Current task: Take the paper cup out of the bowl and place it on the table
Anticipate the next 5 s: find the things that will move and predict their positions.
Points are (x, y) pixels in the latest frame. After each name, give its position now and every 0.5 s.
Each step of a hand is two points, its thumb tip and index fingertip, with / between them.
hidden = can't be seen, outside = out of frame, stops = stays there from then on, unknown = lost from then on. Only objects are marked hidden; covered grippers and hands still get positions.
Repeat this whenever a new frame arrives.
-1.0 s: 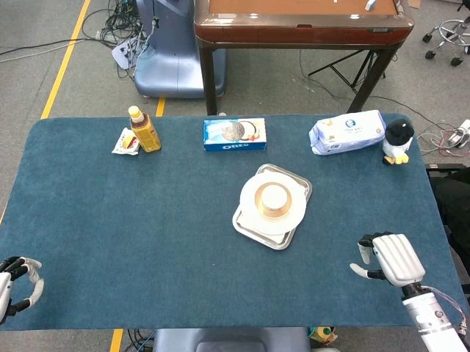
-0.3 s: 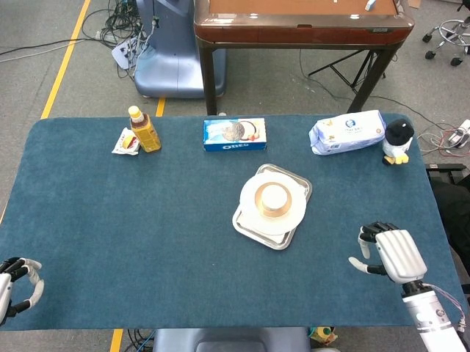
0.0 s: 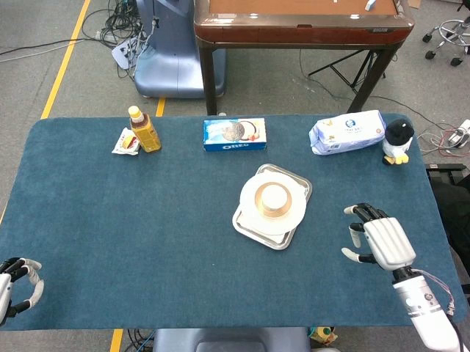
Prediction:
white paper cup: (274, 197) (274, 197) (274, 197) (274, 197) (274, 197) (274, 197) (274, 197) (274, 198) (274, 198) (270, 202) (262, 217)
left robot hand: (41, 280)/(35, 284) (40, 280)/(34, 285) (35, 280)/(29, 284) (33, 280)/(27, 283) (31, 280)/(25, 284) stops
right robot hand: (342, 250)/(358, 246) (320, 230)/(325, 216) (297, 211)/(299, 203) (289, 213)/(289, 199) (285, 212)/(284, 198) (277, 213)/(277, 200) (274, 210)/(275, 202) (273, 209)/(276, 205) (272, 208)/(277, 205) (268, 212)/(273, 209) (260, 223)/(264, 219)

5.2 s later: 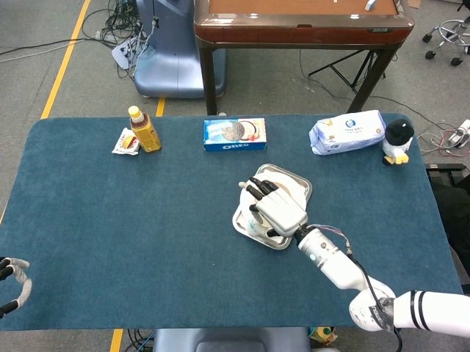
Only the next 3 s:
white paper cup: (259, 223) (257, 248) (261, 256) stops
right robot hand: (257, 227)/(261, 223) (254, 250)/(259, 247) (257, 257)/(262, 254) (258, 260)/(262, 258) (264, 265)/(267, 257) (286, 252)/(292, 245) (345, 252)/(355, 248)

